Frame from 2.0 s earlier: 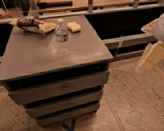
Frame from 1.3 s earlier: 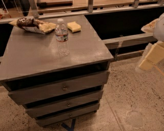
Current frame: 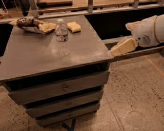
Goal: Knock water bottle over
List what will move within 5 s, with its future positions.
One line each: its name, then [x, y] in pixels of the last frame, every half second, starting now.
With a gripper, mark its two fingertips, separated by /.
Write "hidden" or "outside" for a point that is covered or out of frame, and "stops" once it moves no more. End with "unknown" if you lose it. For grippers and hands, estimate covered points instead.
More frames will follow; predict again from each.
robot gripper: [109, 54]/[127, 25] [101, 51]/[117, 23] [97, 48]/[112, 19] [91, 49]/[105, 21] [85, 50]/[97, 23] [79, 50]/[90, 25] [72, 50]/[83, 27] [66, 49]/[76, 26] [61, 48]/[71, 26] [59, 46]/[67, 27] [56, 43]/[63, 27]

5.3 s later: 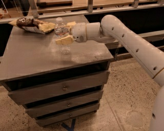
clear plastic water bottle: [63, 36] [65, 29] [68, 26] [69, 27] [69, 30] [68, 33] [66, 38] [65, 41] [65, 43] [65, 44] [65, 45]
robot gripper: [55, 42]/[60, 27] [59, 36]/[63, 21] [63, 34]/[65, 19] [65, 36]/[65, 20] [65, 39]/[63, 24] [66, 43]/[62, 28] [65, 47]/[59, 32] [64, 50]/[59, 36] [64, 52]/[58, 37] [65, 53]/[58, 38] [64, 54]/[58, 39]

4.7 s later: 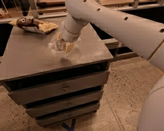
clear plastic water bottle: [65, 44] [65, 45] [65, 45] [65, 46] [68, 52] [68, 53] [68, 53] [68, 53] [70, 55] stops
robot gripper: [65, 53]/[58, 38] [64, 54]/[58, 39] [64, 53]/[58, 39] [66, 56]/[56, 36] [71, 60]/[55, 31] [70, 60]/[54, 30] [70, 59]/[55, 28] [70, 56]/[56, 25] [73, 53]/[59, 21] [75, 52]/[61, 19] [77, 52]/[63, 18]

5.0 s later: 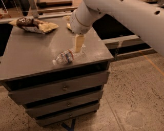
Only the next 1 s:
robot gripper: [77, 52]/[63, 18] [79, 50]/[70, 15] [84, 48]/[79, 12]

